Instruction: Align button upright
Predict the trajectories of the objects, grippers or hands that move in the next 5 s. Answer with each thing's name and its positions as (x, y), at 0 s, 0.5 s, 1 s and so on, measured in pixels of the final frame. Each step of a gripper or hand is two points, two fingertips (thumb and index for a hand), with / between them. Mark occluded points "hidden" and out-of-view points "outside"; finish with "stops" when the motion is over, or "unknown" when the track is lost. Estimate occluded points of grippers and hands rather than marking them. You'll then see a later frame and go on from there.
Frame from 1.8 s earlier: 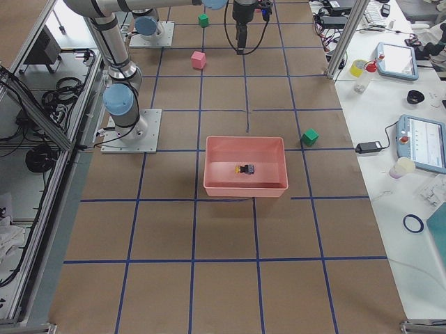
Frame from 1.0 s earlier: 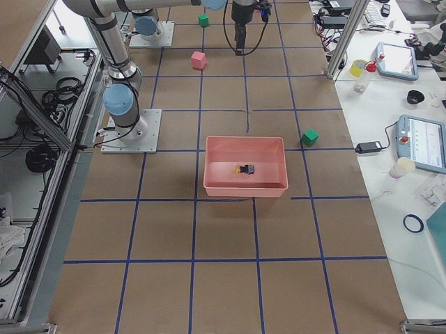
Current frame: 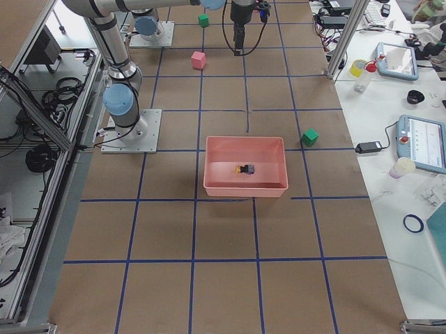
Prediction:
yellow-capped push button: (245, 169) (245, 169) (245, 169) (245, 169) (245, 169) (245, 169) (245, 169) (245, 169) (246, 166) (246, 161) (251, 145)
green tea bottle: (425, 9) (416, 16) (406, 24) (402, 27) stops
human hand: outside outside (411, 21)/(400, 17) (412, 20)/(401, 16) (413, 19)/(404, 14) (414, 20)/(407, 17) (414, 23)/(411, 26) stops
robot's right gripper: (236, 42)/(237, 56) (237, 47)/(237, 60) (239, 59)/(239, 73) (241, 97)/(243, 113) (244, 137)/(244, 154) (244, 150)/(241, 167) (244, 155)/(241, 172) (244, 158)/(241, 174) (242, 165)/(241, 170) (242, 160)/(241, 165) (244, 147)/(243, 153)

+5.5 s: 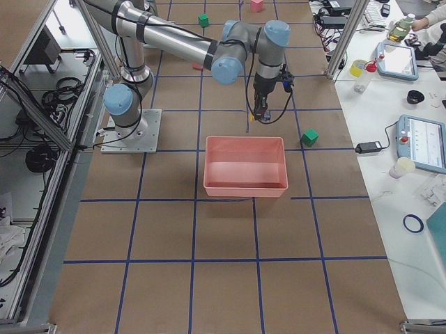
yellow-capped push button: (261, 116) (260, 92) (259, 69) (259, 66) (259, 68) stops
robot's left gripper: outside outside outside outside outside outside outside outside outside outside outside/(243, 5)
robot's right gripper: (256, 112)/(257, 117) (257, 78)/(258, 81) (255, 64)/(256, 67) (255, 63)/(256, 66) (255, 66)/(256, 69) (254, 67)/(255, 71) (255, 67)/(256, 70) (256, 59)/(258, 69) (254, 50)/(257, 63) (244, 48)/(251, 61) (241, 47)/(249, 59)

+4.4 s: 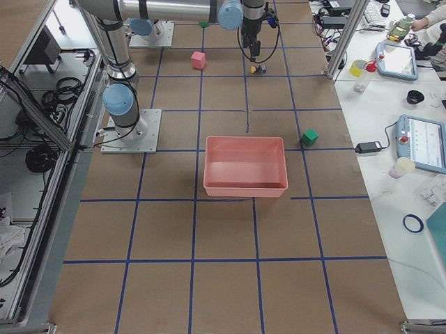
robot's left gripper: outside outside (243, 11)/(244, 20) (243, 28)/(245, 37) (243, 43)/(246, 52) (245, 53)/(248, 61) (249, 60)/(252, 69) (251, 61)/(254, 71) (253, 63)/(256, 73) (255, 67)/(256, 72) (256, 65)/(257, 69)
robot's right gripper: (246, 49)/(253, 61) (241, 50)/(249, 62) (241, 39)/(248, 52) (242, 35)/(245, 49) stops

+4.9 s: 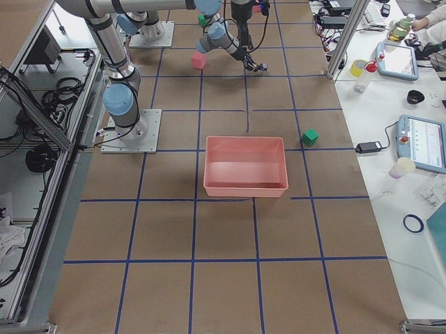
yellow-capped push button: (259, 67) (255, 64) (251, 61) (246, 60) (246, 63) (247, 64) (247, 66) stops
robot's left gripper: (256, 65)/(257, 70) (256, 61)/(256, 66) (251, 55)/(252, 60) (242, 55)/(243, 59) (244, 60)/(247, 64) (243, 61)/(248, 65) (242, 64)/(248, 67) (241, 65)/(246, 68) (239, 62)/(248, 67) (241, 42)/(252, 49) (238, 11)/(243, 18)

